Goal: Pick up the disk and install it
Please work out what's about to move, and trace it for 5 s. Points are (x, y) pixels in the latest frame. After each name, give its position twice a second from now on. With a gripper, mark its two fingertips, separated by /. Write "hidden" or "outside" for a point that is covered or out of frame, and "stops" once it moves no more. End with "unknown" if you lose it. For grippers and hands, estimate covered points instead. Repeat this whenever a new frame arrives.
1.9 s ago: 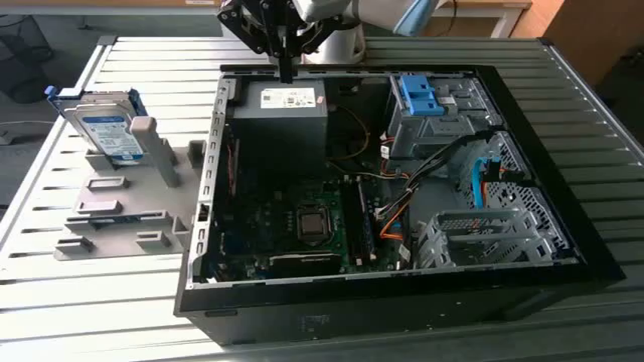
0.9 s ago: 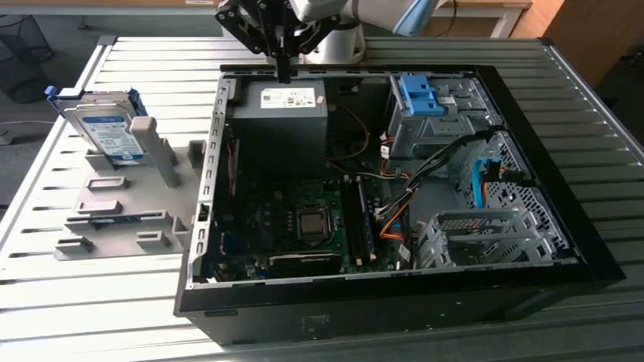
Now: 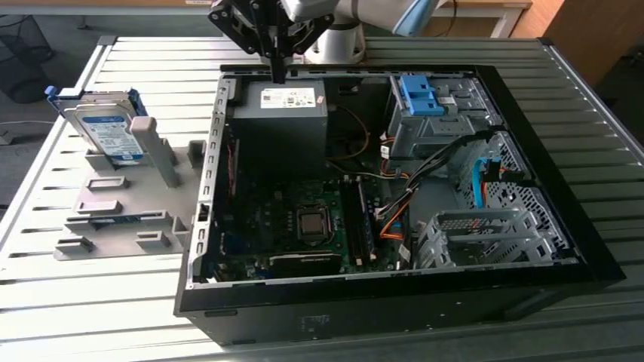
black robot gripper: (275, 81)/(282, 81) (274, 81)/(281, 81) (273, 81)/(280, 81) (271, 82)/(278, 82) (269, 82)/(276, 82) (267, 82)/(274, 82) (265, 82)/(272, 82) (262, 82)/(270, 82) stops

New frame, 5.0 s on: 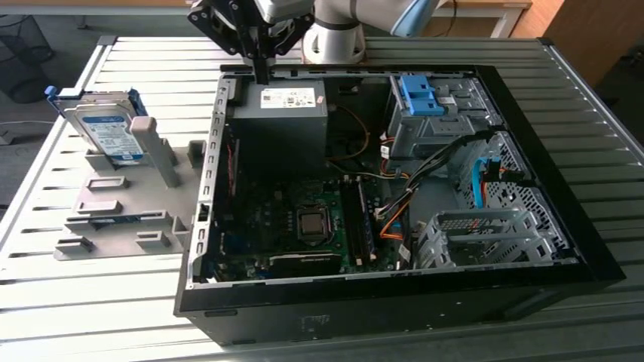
black robot gripper: (259, 82)/(266, 82) (256, 82)/(263, 82) (255, 83)/(262, 83) (254, 83)/(261, 83) (252, 83)/(259, 83) (251, 83)/(258, 83) (250, 83)/(257, 83) (249, 83)/(256, 83) stops

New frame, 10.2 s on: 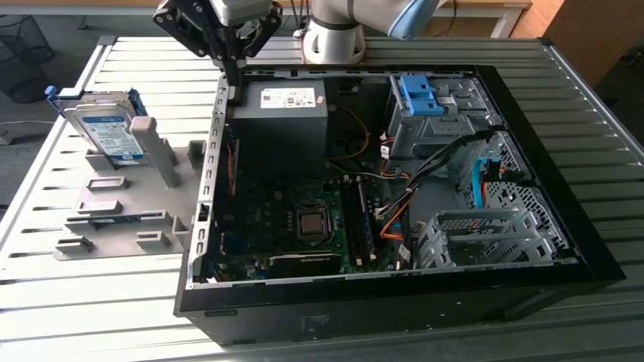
black robot gripper: (230, 84)/(238, 84) (229, 84)/(236, 84) (228, 84)/(235, 84) (226, 84)/(233, 84) (225, 85)/(232, 85) (223, 85)/(230, 85) (221, 85)/(228, 85) stops

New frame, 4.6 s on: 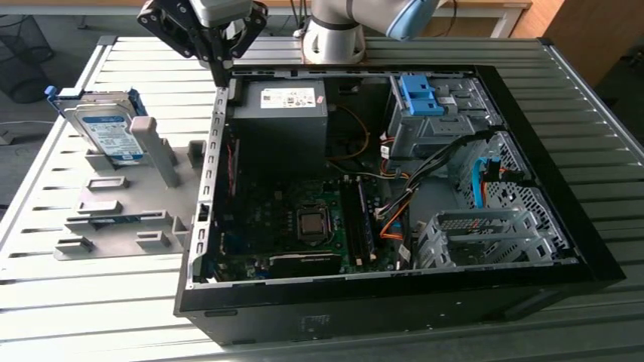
black robot gripper: (218, 85)/(225, 85) (215, 85)/(222, 85) (212, 85)/(220, 85) (211, 85)/(218, 85) (210, 85)/(217, 85) (209, 85)/(216, 85) stops

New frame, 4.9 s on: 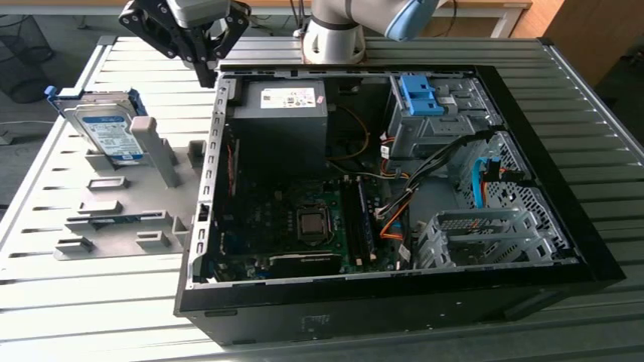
black robot gripper: (204, 85)/(211, 85) (203, 85)/(210, 85) (202, 85)/(209, 85) (201, 86)/(208, 86) (199, 86)/(207, 86) (198, 86)/(205, 86) (197, 86)/(204, 86) (196, 86)/(203, 86) stops

